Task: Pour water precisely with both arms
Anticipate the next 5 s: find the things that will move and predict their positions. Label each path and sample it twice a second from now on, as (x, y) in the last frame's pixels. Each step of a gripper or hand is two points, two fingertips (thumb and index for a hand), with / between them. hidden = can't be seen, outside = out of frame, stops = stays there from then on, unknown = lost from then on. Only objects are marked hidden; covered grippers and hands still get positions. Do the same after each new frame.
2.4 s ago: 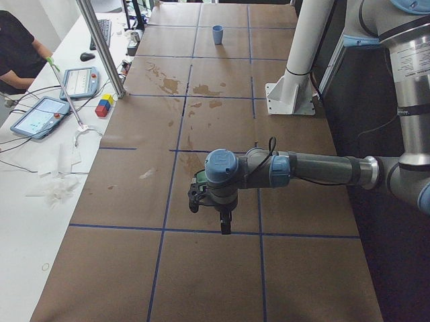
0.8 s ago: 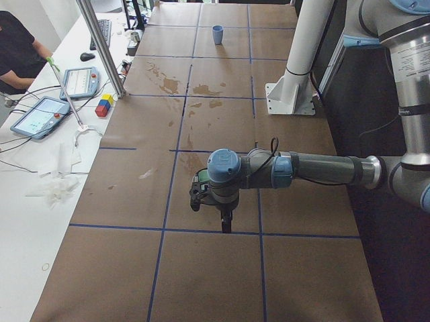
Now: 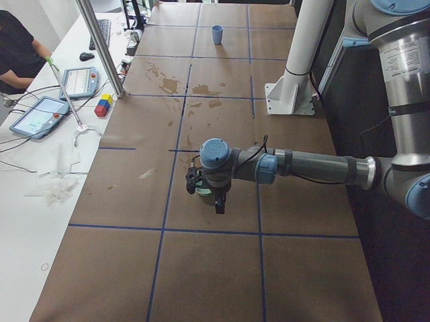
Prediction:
light green bowl: (206, 182) hidden hidden hidden hidden hidden hidden (217, 93) stops
robot's left gripper: (222, 210)/(223, 187) (210, 207)/(210, 187) (209, 204)/(209, 186) (210, 203)/(210, 190) (206, 187)/(207, 187) (206, 142)/(206, 142) (218, 108)/(218, 108) (217, 100)/(217, 100) (217, 100)/(217, 100) (218, 100)/(218, 100) (216, 98)/(217, 90)

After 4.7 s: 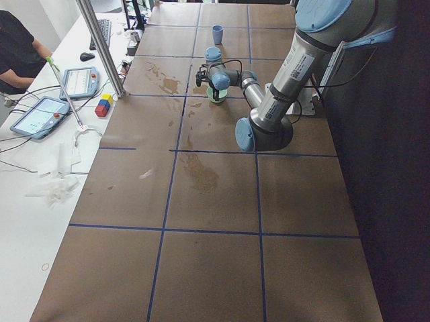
robot's left gripper: (218, 100)/(218, 98) (215, 95)/(216, 82) (217, 94)/(217, 80) (218, 92)/(217, 78) (217, 92)/(216, 78) (217, 92)/(216, 77) (217, 93)/(215, 79) stops
robot's right gripper: (237, 2)/outside (235, 3)/outside (231, 9)/(227, 5) (232, 19)/(229, 16) (231, 21)/(229, 17) (226, 23)/(225, 17) (226, 29)/(225, 22) (228, 32)/(226, 24) (228, 33)/(227, 26) (227, 36)/(226, 29) (226, 37)/(225, 30)

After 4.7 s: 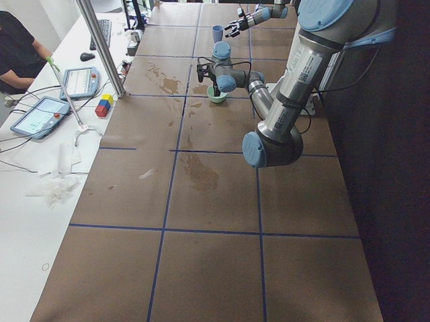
robot's right gripper: (226, 36)/(226, 30) (226, 38)/(225, 31) (226, 38)/(225, 31) (224, 37)/(224, 31) (223, 38)/(222, 31) (221, 39)/(221, 32) (220, 39)/(220, 32) (218, 39)/(218, 32) (217, 39)/(217, 32) stops

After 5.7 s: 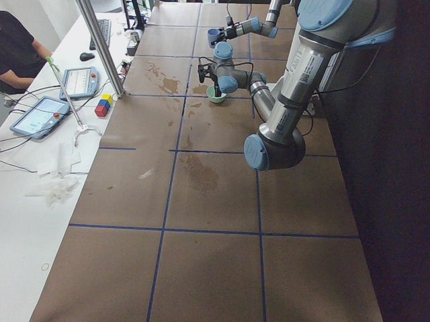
blue cup: (213, 38) (212, 47) (212, 55) (212, 62) (212, 64) (212, 65) hidden hidden hidden hidden hidden
robot's right gripper: (212, 44)/(211, 37) (209, 54)/(208, 47) (211, 65)/(209, 57) (211, 72)/(208, 63) (212, 74)/(209, 65) stops

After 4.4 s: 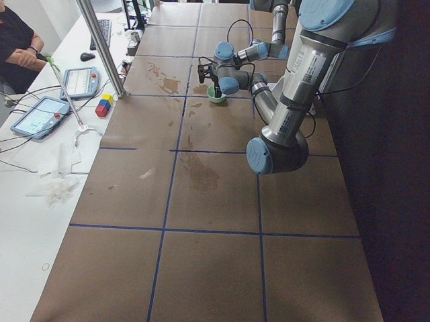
blue cup: hidden hidden (216, 64) (215, 62) (214, 59) (214, 50) (215, 40) (215, 32) stops
hand on the right: (21, 56)/(19, 63) (26, 57)/(25, 64) (31, 58)/(31, 65) (32, 59)/(32, 66) (32, 59)/(32, 66) outside outside outside outside outside outside
robot's right gripper: (215, 77)/(210, 65) (214, 76)/(210, 65) (214, 77)/(210, 65) (213, 75)/(210, 64) (212, 68)/(210, 59) (212, 56)/(212, 50) (213, 40)/(213, 36) (213, 37)/(214, 32) stops

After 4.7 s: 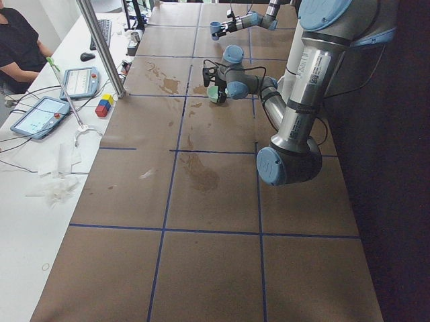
robot's right gripper: (213, 35)/(215, 30) (212, 37)/(213, 32) (212, 38)/(213, 32) (212, 38)/(213, 32) (212, 37)/(213, 30) (214, 34)/(215, 28) (215, 32)/(216, 26) (215, 29)/(215, 23) (212, 25)/(213, 18) (209, 19)/(209, 13) (207, 12)/(207, 7)

